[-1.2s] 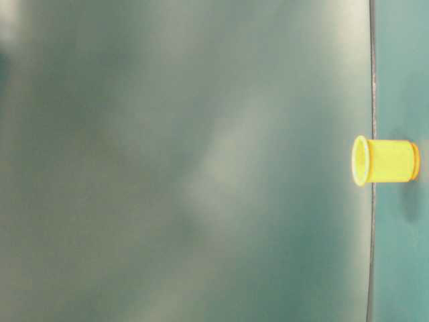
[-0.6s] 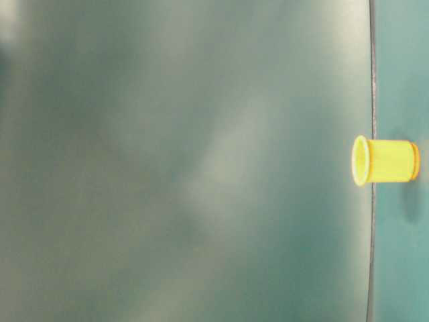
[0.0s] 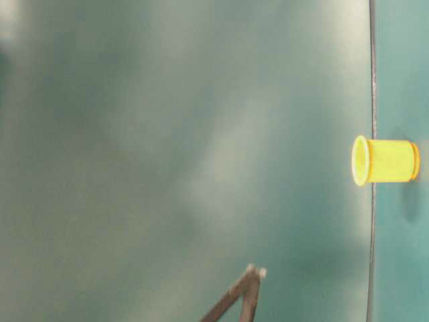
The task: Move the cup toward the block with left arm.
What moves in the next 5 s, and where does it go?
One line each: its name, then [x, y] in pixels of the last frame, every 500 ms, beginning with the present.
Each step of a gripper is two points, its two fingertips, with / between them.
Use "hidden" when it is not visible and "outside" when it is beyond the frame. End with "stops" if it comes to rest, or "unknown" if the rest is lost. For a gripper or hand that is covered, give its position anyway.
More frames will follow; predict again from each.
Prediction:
yellow plastic cup: [386, 161] [386, 161] [386, 161] [386, 161] [386, 160] [387, 158] [388, 156] [369, 134] [350, 103] [352, 54] [353, 21]
robot's left gripper: [245, 269]/[248, 270] [267, 233]/[276, 225] [334, 218]/[352, 202] [365, 194]/[388, 173] [364, 179]/[385, 155] [370, 164]/[390, 138] [387, 153]/[404, 132] [353, 140]/[368, 120] [354, 95]/[375, 76] [357, 45]/[381, 20] [356, 17]/outside

